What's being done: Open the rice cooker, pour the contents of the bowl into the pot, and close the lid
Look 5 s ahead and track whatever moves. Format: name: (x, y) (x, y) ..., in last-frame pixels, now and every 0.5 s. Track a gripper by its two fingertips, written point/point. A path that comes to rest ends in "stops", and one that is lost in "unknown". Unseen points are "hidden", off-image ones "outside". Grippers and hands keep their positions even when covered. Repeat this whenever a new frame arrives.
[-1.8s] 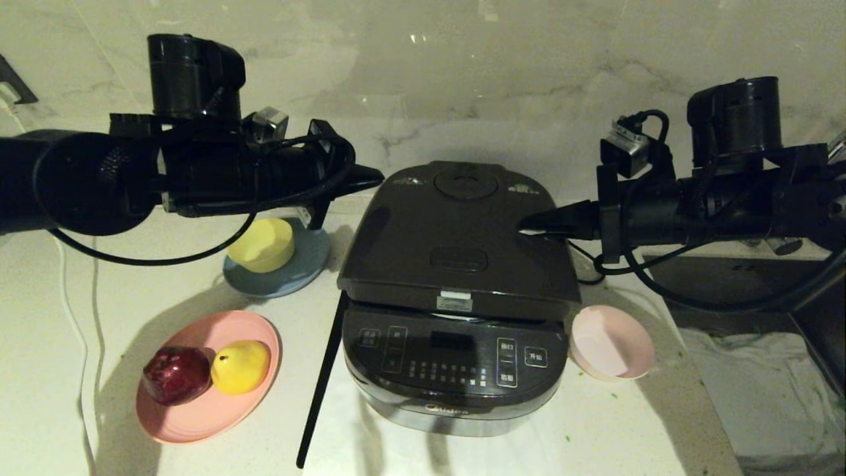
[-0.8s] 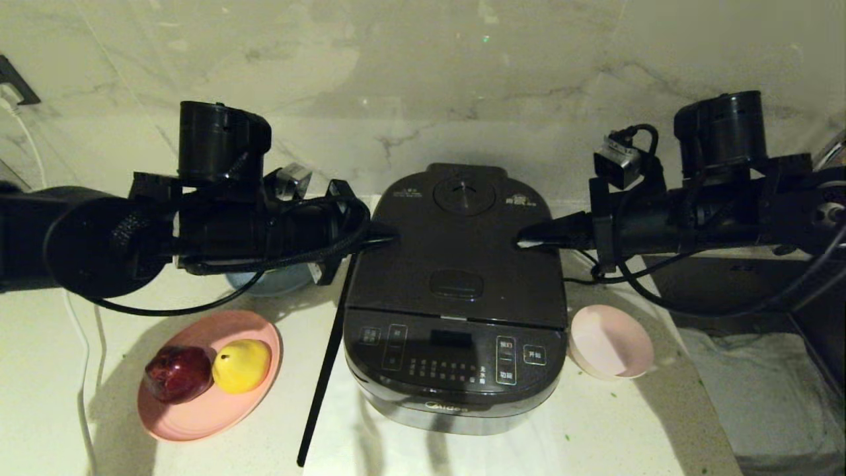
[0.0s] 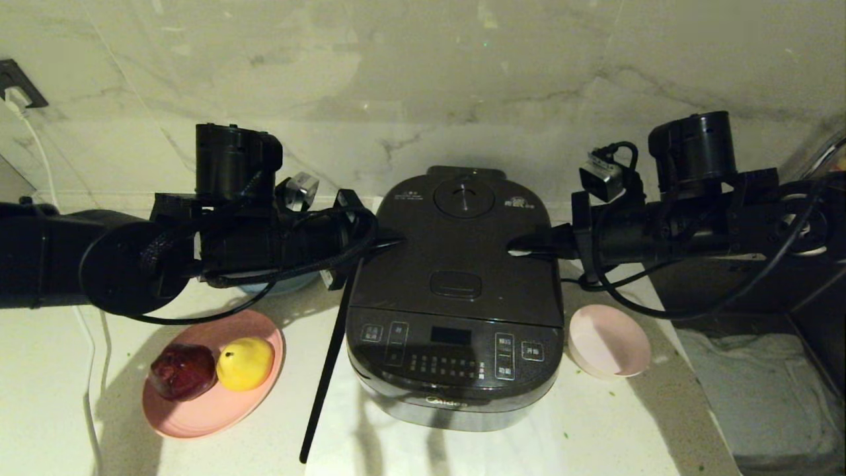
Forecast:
dark rice cooker lid: (461, 247) (461, 239) (461, 230) (461, 234) (460, 241) stops
robot's left gripper: (401, 257)/(401, 256) (393, 208)/(393, 207) (389, 195)/(390, 195) (391, 239)/(392, 238) (396, 257)/(397, 257) (397, 268)/(397, 267) (397, 271)/(397, 270) (397, 271)/(397, 270) (417, 277)/(418, 276) (428, 278)/(429, 277) (411, 254)/(411, 253)
robot's right gripper: (516, 259)/(517, 260) (527, 233)/(528, 233) (535, 224)/(536, 225) (536, 247)/(537, 248) (529, 266)/(530, 266) (527, 273)/(527, 274) (525, 278)/(525, 279) (525, 279)/(525, 280) (528, 274)/(529, 275) (530, 268)/(531, 268) (538, 257)/(539, 257)

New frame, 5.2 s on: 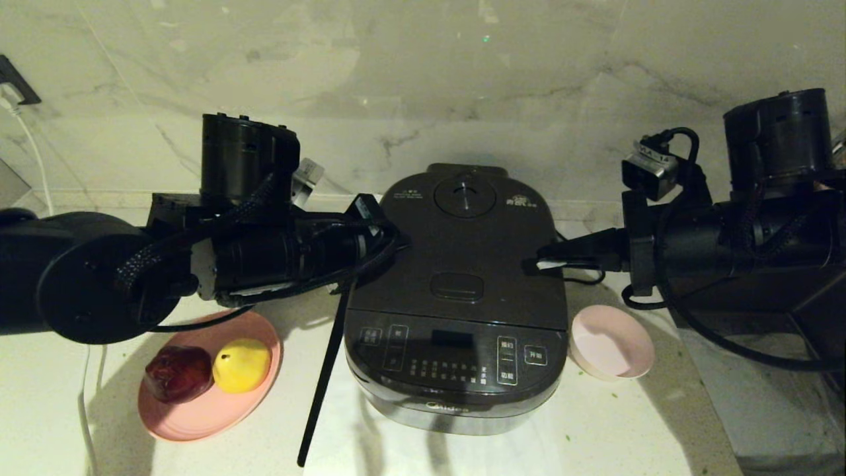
robot's left gripper: (405, 246)/(405, 245) (399, 220)/(400, 220) (367, 203)/(368, 203) (242, 172)/(243, 172) (67, 250)/(69, 250) outside outside outside outside stops
robot's right gripper: (542, 258)/(542, 259) (544, 264)/(544, 265) (551, 260)/(551, 261) (580, 250)/(581, 250) (606, 246)/(607, 247) (614, 250)/(615, 251) (620, 255)/(621, 255) (630, 256)/(631, 256) (607, 271)/(608, 271) (563, 320)/(564, 320) (548, 333)/(548, 333)

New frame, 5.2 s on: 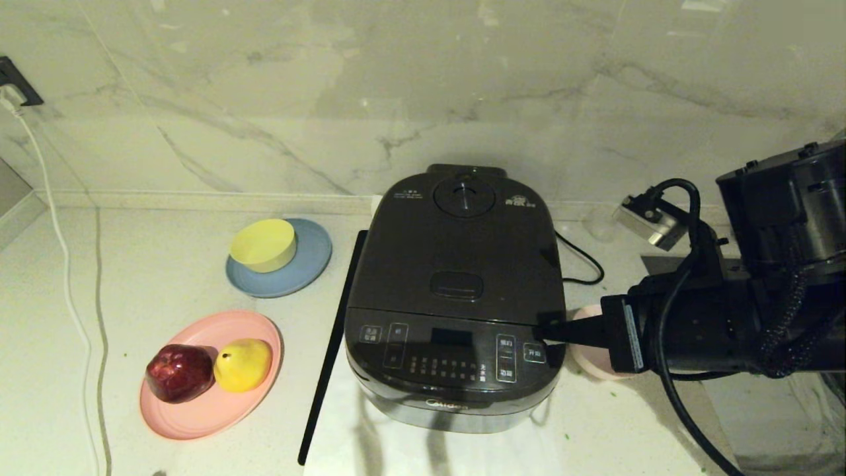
robot's right gripper: (543, 335)/(544, 335) (538, 331)/(539, 331) (529, 338)/(530, 338) (526, 351)/(527, 351) (526, 355)/(527, 355) (530, 361)/(531, 360) (531, 359)/(532, 359) (529, 352)/(530, 352) (530, 356)/(531, 356) (538, 342)/(539, 342) (586, 278)/(587, 279)

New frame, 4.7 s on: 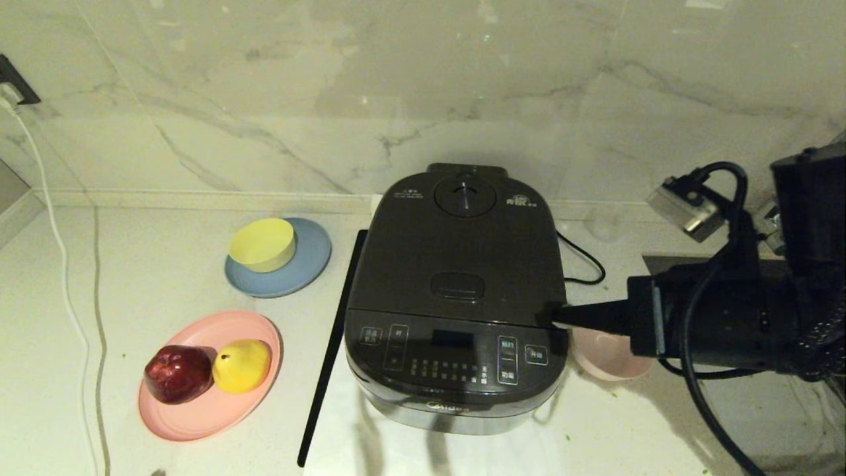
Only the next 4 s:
robot's right gripper: (554, 317)/(555, 317) (617, 253)/(618, 254) (724, 223)/(726, 223) outside outside outside outside outside outside

